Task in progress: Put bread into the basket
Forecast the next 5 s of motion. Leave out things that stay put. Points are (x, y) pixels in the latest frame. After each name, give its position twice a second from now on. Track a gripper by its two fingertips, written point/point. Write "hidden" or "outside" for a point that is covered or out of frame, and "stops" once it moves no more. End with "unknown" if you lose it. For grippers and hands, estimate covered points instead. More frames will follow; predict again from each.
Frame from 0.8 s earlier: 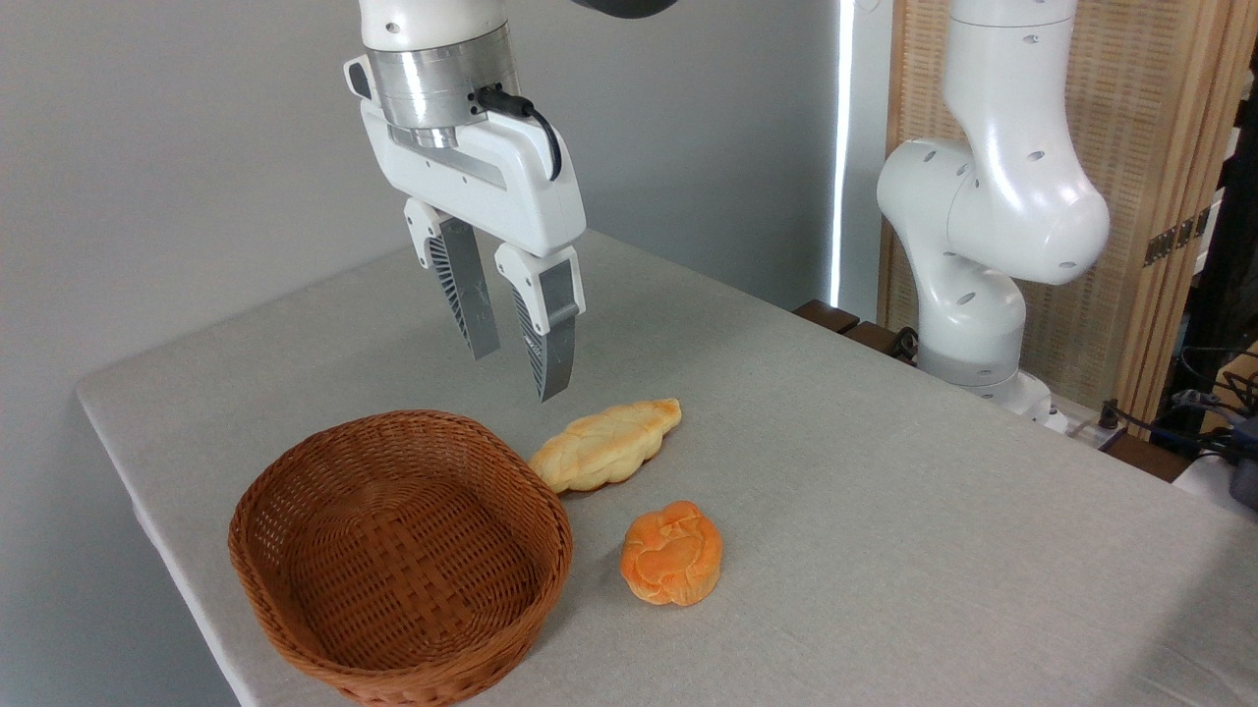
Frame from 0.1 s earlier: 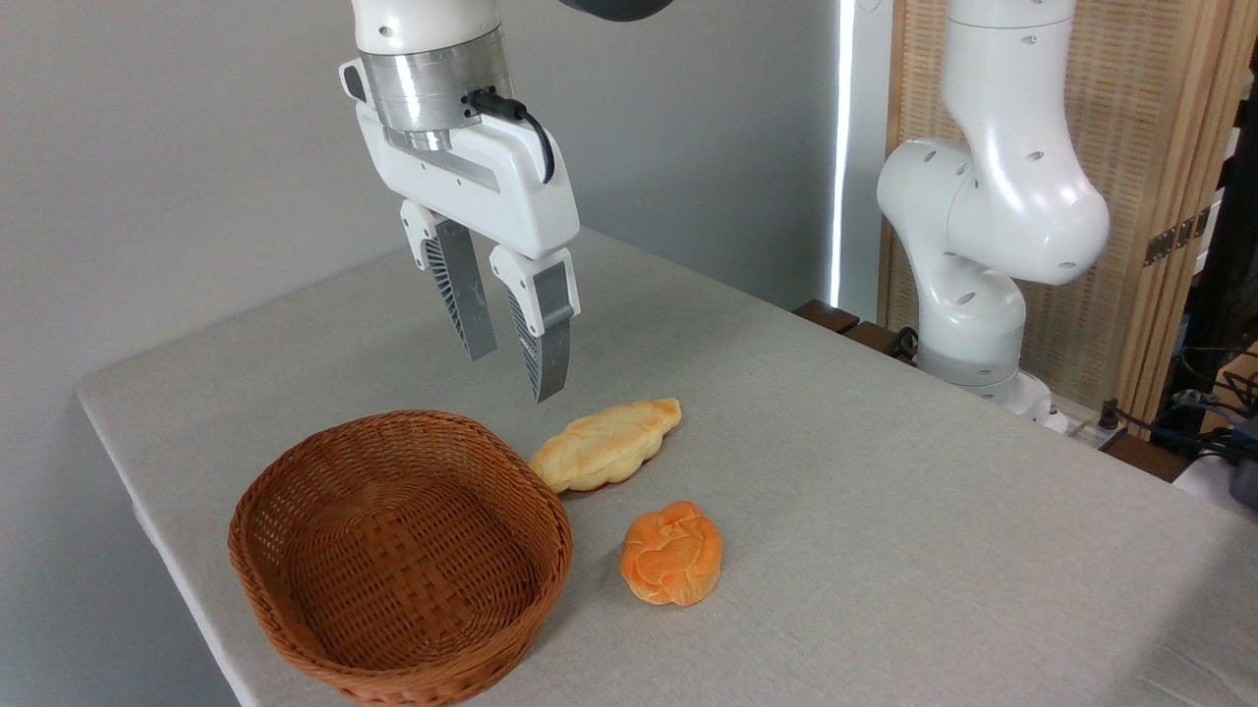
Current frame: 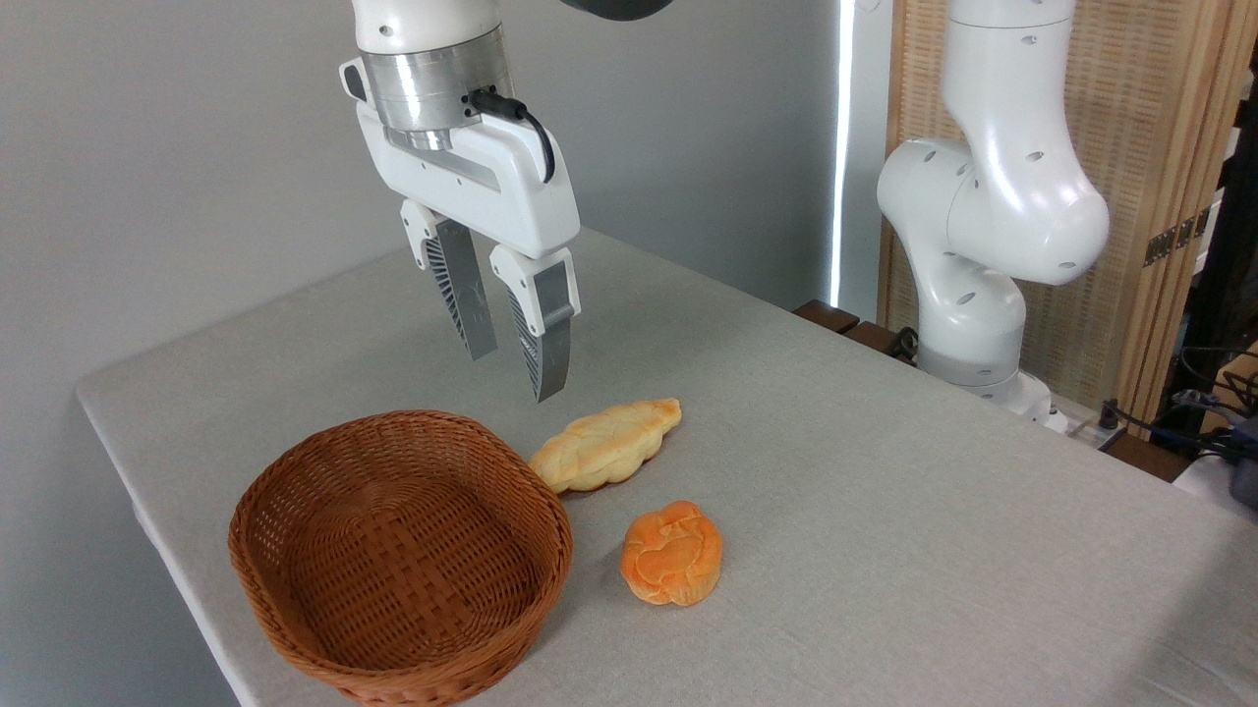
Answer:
round orange bread roll: (672, 554) (672, 554) (672, 554) (672, 554) (672, 554) (672, 554) (672, 555) (672, 558) (672, 558) (672, 557) (658, 531)
robot gripper: (484, 353)/(550, 395) (540, 374)/(611, 419) (591, 414)/(663, 465) (629, 465)/(694, 522) (650, 486)/(703, 548) (654, 501)/(701, 565) (661, 509)/(703, 574) (673, 514)/(709, 578) (676, 521)/(707, 573) (677, 524)/(705, 571) (665, 501)/(692, 538)

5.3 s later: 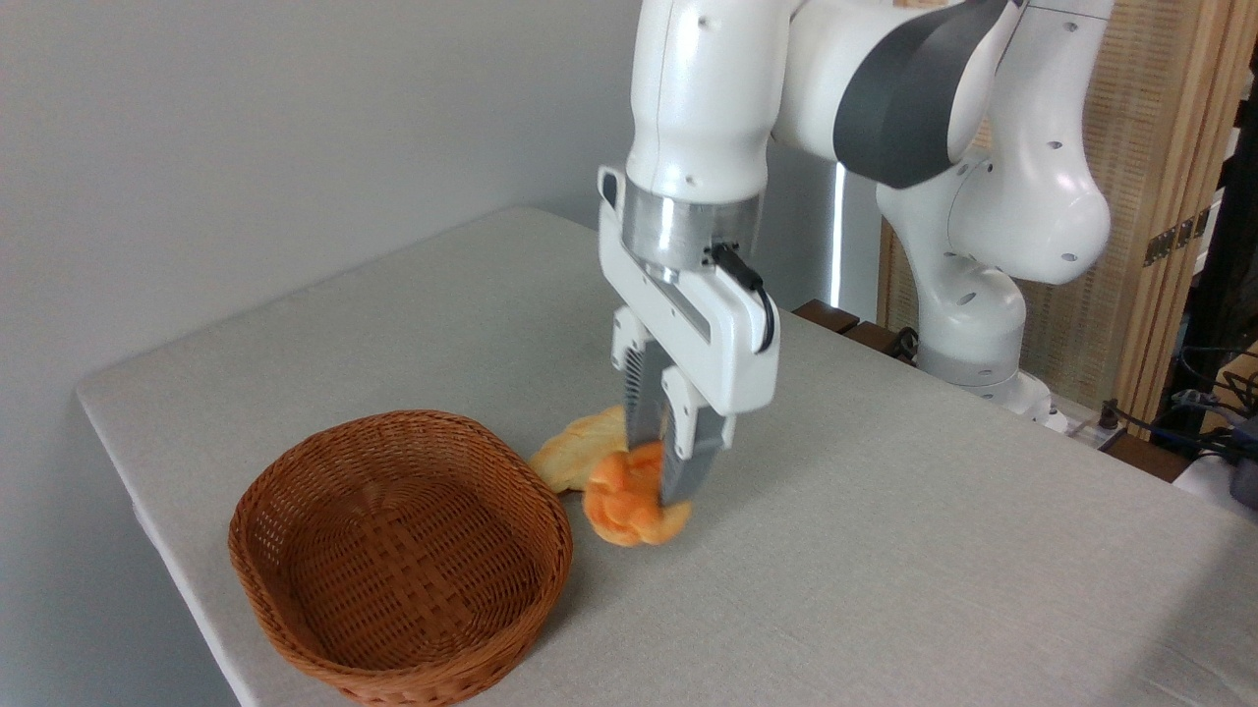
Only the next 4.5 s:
round orange bread roll: (637, 495) (436, 448) (409, 458) (382, 469) (362, 482) (374, 505) (379, 515) stops
robot gripper: (645, 460)/(674, 501) (434, 412)/(474, 450) (406, 424)/(446, 460) (377, 435)/(418, 469) (351, 443)/(395, 478) (339, 441)/(392, 482) (390, 399)/(456, 437) (466, 343)/(544, 377) stops

